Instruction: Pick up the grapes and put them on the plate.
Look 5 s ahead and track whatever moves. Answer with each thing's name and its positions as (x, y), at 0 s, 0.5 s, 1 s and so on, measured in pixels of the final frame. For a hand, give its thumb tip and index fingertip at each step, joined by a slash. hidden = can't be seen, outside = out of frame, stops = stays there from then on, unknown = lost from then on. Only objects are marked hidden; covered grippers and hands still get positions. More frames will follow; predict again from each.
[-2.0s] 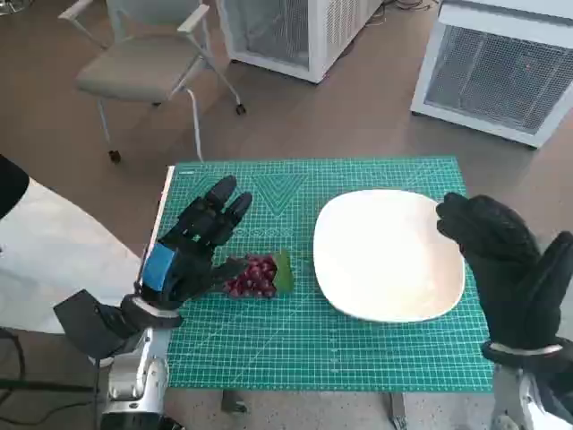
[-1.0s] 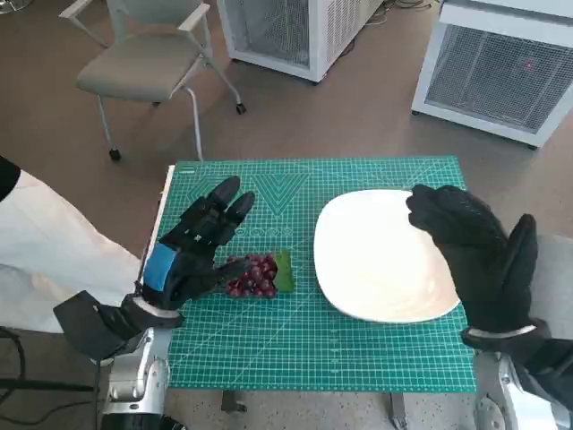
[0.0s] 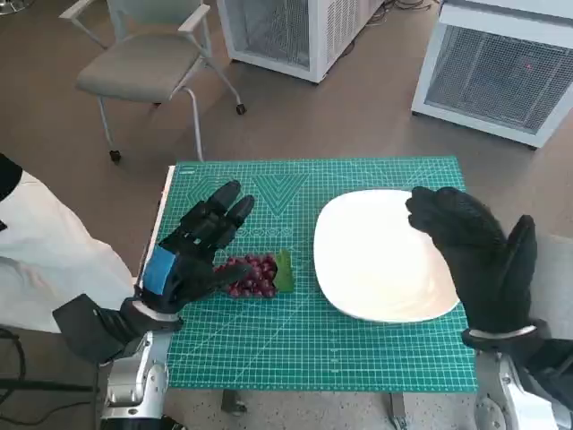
bunch of red grapes with green leaf: (242, 276) (242, 276) (242, 276) (242, 276) (242, 276) (240, 274) (238, 270) (237, 266) (236, 260) (237, 259) (237, 254)
left black-gloved robot hand: (250, 268)/(252, 198) (248, 279)/(244, 193) (231, 311)/(243, 218) (244, 320)/(257, 231) (252, 305)/(267, 229) (256, 293)/(274, 231) (255, 287)/(275, 236) (255, 281)/(276, 235) (255, 274)/(273, 230) (256, 270)/(275, 228) (257, 265)/(275, 223)
right black-gloved robot hand: (527, 217)/(417, 189) (529, 217)/(418, 188) (532, 217)/(421, 188) (532, 219)/(422, 191) (535, 220)/(424, 191) (538, 220)/(426, 190) (539, 222)/(427, 192) stops

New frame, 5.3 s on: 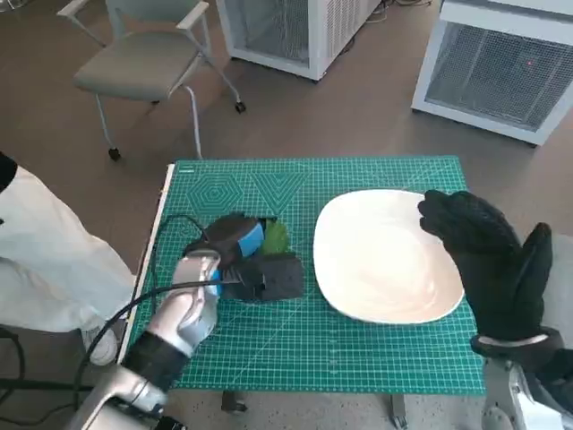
bunch of red grapes with green leaf: (236, 252) (240, 232) (244, 218) (273, 221) (338, 208) (358, 206) (368, 212) (398, 260) (406, 270) stops
left black-gloved robot hand: (257, 262)/(276, 219) (264, 245)/(285, 189) (270, 233)/(292, 169) (299, 235)/(321, 173) (366, 226)/(394, 158) (386, 225)/(418, 156) (393, 229)/(420, 170) (401, 241)/(435, 177) (378, 242)/(407, 165) (347, 239)/(367, 150) (316, 236)/(328, 134)
right black-gloved robot hand: (543, 224)/(430, 192) (545, 225)/(431, 192) (546, 225)/(432, 193) (554, 228)/(437, 192) (567, 236)/(447, 195) (571, 242)/(453, 198) stops

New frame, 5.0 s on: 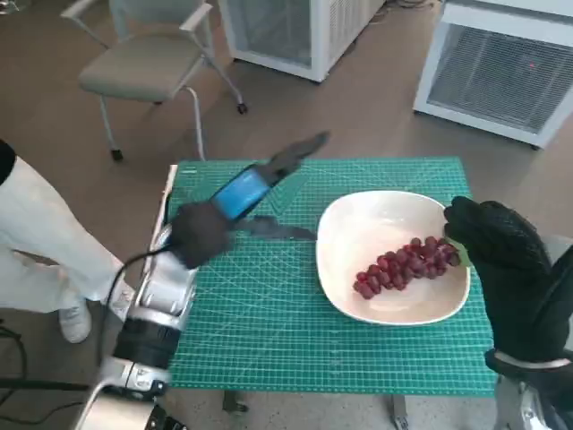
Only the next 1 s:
left black-gloved robot hand: (316, 236)/(328, 134) (272, 234)/(258, 167) (260, 240)/(252, 169)

